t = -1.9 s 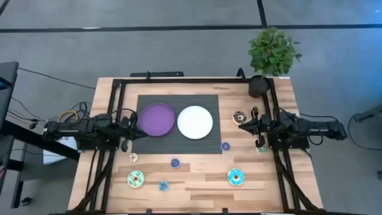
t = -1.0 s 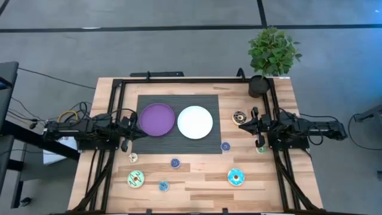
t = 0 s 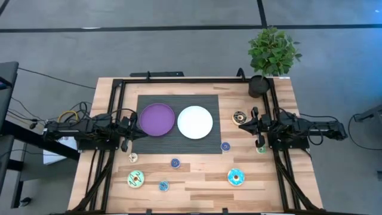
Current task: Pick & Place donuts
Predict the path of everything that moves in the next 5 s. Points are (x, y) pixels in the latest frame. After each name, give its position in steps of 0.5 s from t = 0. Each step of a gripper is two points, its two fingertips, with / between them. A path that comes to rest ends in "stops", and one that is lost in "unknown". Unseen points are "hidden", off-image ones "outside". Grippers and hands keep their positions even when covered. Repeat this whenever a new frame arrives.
robot's left gripper: (148, 136)/(148, 136) (148, 136)/(148, 136) (148, 136)/(148, 136) (149, 122)/(149, 122) (147, 111)/(147, 111) (149, 124)/(149, 124) (144, 149)/(144, 149) (129, 149)/(135, 154) (126, 157)/(134, 163) (125, 155)/(134, 160) (128, 153)/(136, 158)

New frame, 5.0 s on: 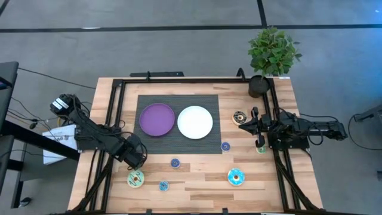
robot's left gripper: (128, 153)/(136, 158) (128, 152)/(137, 158) (131, 156)/(139, 161) (131, 157)/(137, 160) (132, 158)/(135, 159) (132, 158)/(135, 160) (131, 157)/(134, 159) (136, 148)/(139, 149) (143, 128)/(146, 130) (150, 118)/(153, 120) (151, 124)/(154, 126)

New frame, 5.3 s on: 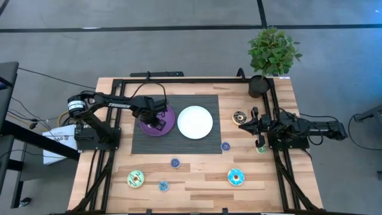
robot's left gripper: (151, 124)/(154, 126) (150, 123)/(155, 126) (149, 122)/(155, 126) (149, 122)/(156, 126) (149, 119)/(156, 124) (149, 118)/(156, 123) (153, 120)/(158, 127) (160, 125)/(163, 133) (161, 123)/(165, 132) (165, 128)/(166, 138) (163, 128)/(164, 139)
robot's right gripper: (238, 127)/(238, 127) (238, 127)/(238, 127) (238, 127)/(238, 127) (238, 127)/(238, 127) (238, 127)/(238, 127) (238, 127)/(238, 127) (238, 127)/(238, 127) (238, 127)/(238, 127) (239, 125)/(239, 125) (234, 116)/(234, 116) (230, 120)/(230, 120)

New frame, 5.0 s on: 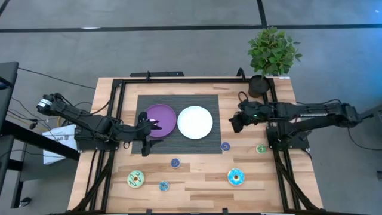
chocolate sprinkled donut: hidden hidden (239, 118) (239, 118) (239, 118) (239, 118) (239, 118) (240, 118) (239, 117) (238, 117) (221, 114)
robot's right gripper: (230, 120)/(230, 120) (244, 116)/(245, 116) (248, 117)/(252, 117) (245, 117)/(252, 117) (242, 113)/(250, 112) (242, 115)/(250, 114) (242, 117)/(250, 115) (242, 117)/(250, 116) (240, 121)/(246, 119) (239, 118)/(240, 118) (225, 110)/(226, 110)

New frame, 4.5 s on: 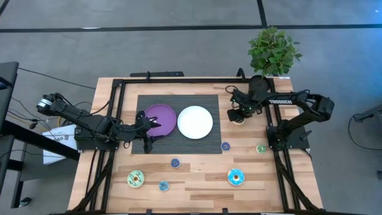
chocolate sprinkled donut: (238, 117) (221, 114) (206, 112) (196, 118) (187, 124) stops
robot's left gripper: (162, 126)/(165, 136) (162, 126)/(165, 136) (159, 125)/(162, 135) (150, 122)/(152, 133) (149, 122)/(150, 133) (149, 122)/(150, 133) (149, 122)/(150, 133) (149, 123)/(150, 133) (149, 125)/(149, 136) (149, 127)/(149, 138) (158, 132)/(160, 142)
robot's right gripper: (239, 118)/(240, 118) (225, 110)/(226, 110) (204, 111)/(205, 111) (194, 120)/(195, 119) (189, 125)/(190, 124) (188, 124)/(191, 122) (188, 124)/(193, 120) (189, 123)/(195, 119) (190, 119)/(195, 114) (205, 129)/(206, 128) (227, 132)/(227, 132)

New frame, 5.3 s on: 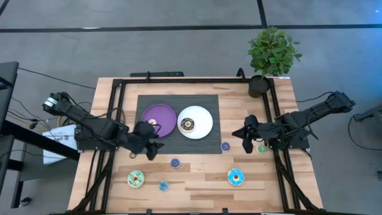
robot's left gripper: (159, 137)/(164, 145) (140, 158)/(149, 162) (125, 168)/(135, 171) (124, 172)/(133, 176) (125, 173)/(134, 179) (126, 173)/(134, 178) (126, 171)/(134, 177) (126, 171)/(135, 177) (128, 172)/(136, 177) (129, 173)/(135, 177) (129, 175)/(135, 178)

